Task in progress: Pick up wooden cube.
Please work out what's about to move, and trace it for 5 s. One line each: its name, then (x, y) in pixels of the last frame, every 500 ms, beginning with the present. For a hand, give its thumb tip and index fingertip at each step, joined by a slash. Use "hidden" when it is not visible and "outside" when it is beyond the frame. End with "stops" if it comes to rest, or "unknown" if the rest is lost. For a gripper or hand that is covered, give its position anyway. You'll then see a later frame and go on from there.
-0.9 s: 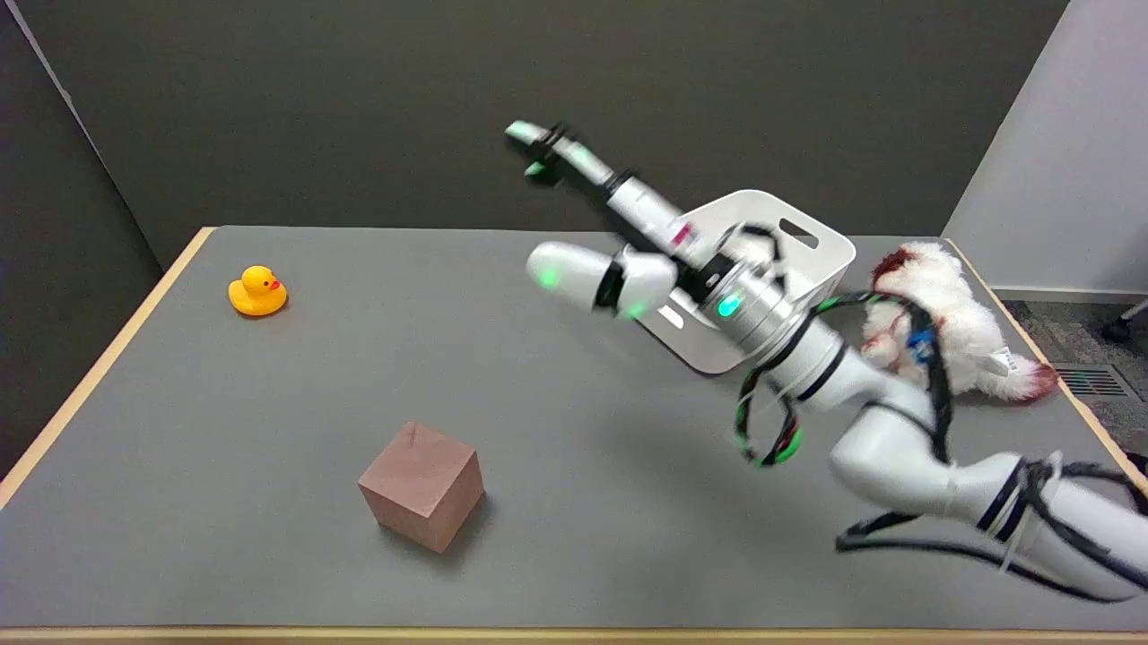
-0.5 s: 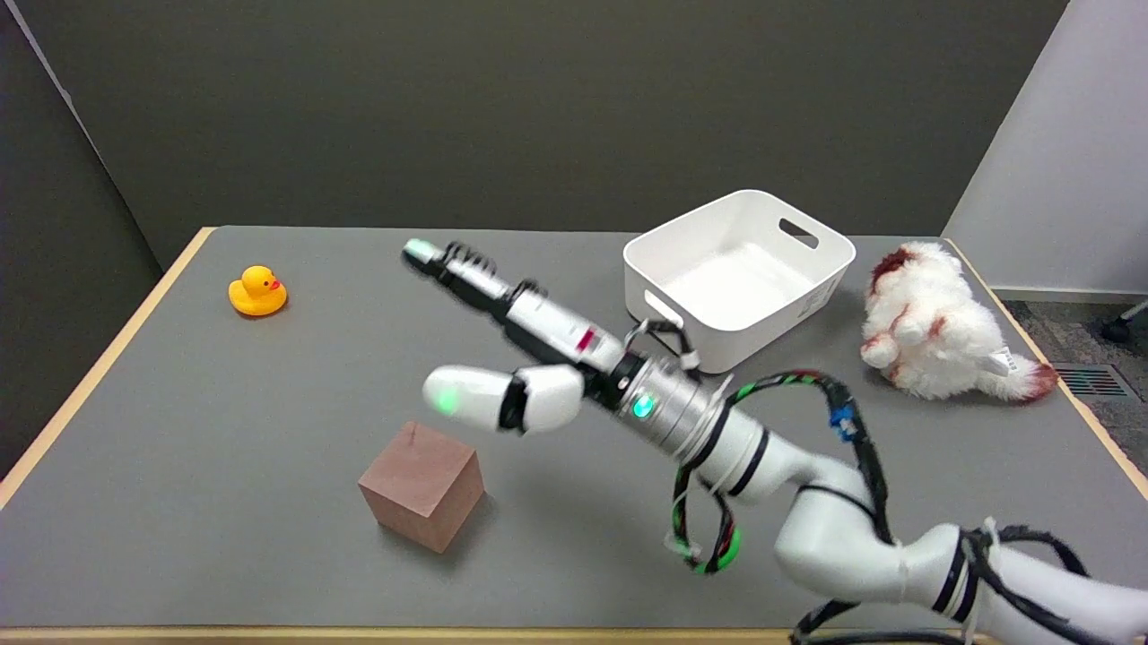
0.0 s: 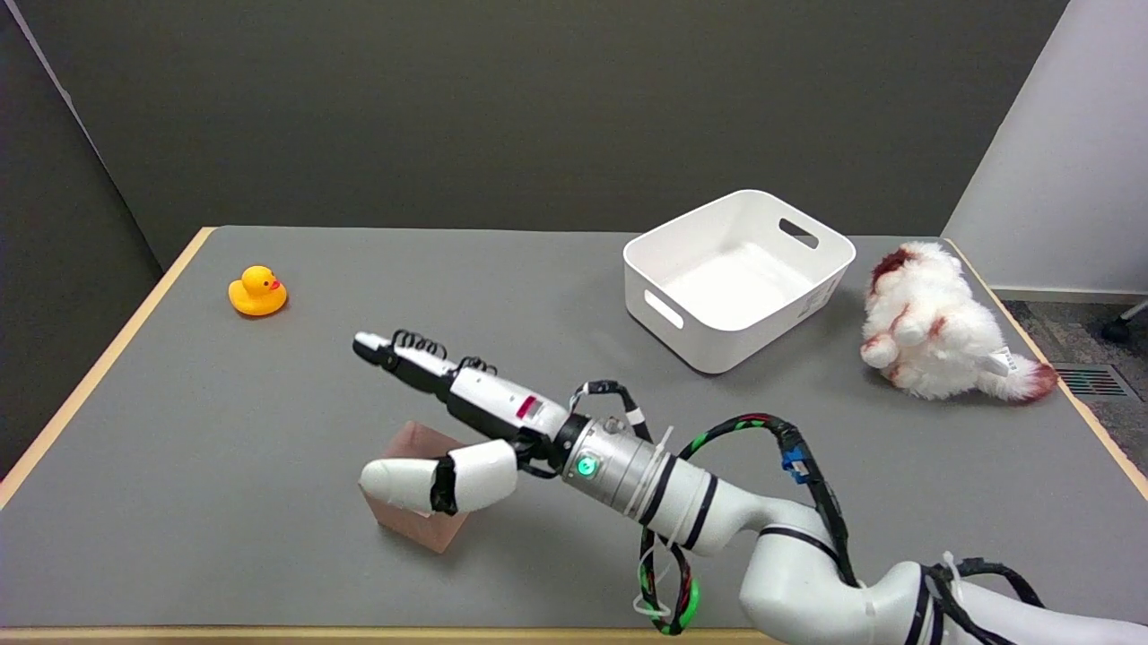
brown wooden cube: (422, 487) (422, 487) (422, 487) (422, 487) (417, 486) (414, 486) (416, 483) (419, 478) (423, 467) (432, 444) (442, 418)
white robot hand: (362, 478)/(355, 342) (366, 489)/(366, 373) (378, 491)/(382, 380) (380, 508)/(383, 390) (377, 522)/(379, 397) (378, 530)/(376, 398) (387, 529)/(382, 399) (394, 529)/(391, 402) (413, 530)/(406, 403) (424, 506)/(419, 385) (432, 475)/(433, 362)

